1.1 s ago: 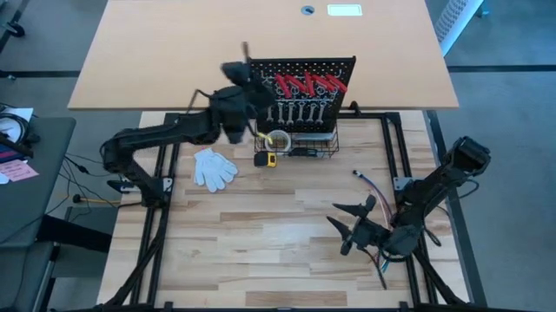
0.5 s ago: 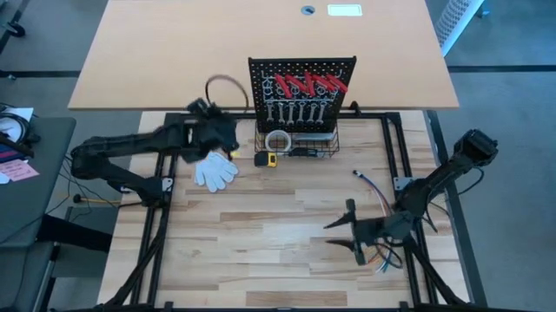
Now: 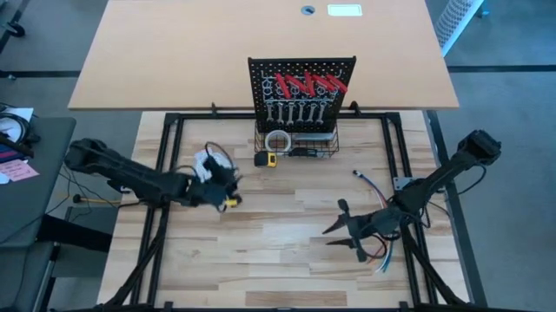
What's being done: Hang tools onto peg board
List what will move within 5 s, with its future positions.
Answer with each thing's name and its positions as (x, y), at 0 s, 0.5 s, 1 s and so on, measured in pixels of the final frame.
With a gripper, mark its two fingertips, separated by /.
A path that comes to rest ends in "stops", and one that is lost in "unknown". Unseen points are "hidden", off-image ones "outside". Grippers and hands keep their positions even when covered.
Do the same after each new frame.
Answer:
robot's left gripper: (240, 169)/(244, 175) (229, 163)/(230, 165) (226, 156)/(226, 156) (214, 160)/(214, 160) (219, 174)/(219, 174) (220, 179)/(220, 179) (219, 181)/(219, 181) (219, 186)/(219, 186) stops
robot's right gripper: (327, 244)/(323, 234) (352, 218)/(351, 217) (372, 214)/(371, 213) (362, 200)/(362, 200) (354, 193)/(354, 193) (352, 196)/(352, 195) (354, 200)/(354, 200) (357, 209)/(357, 208) (355, 199)/(355, 199) (350, 188)/(349, 186) (351, 191)/(350, 189)

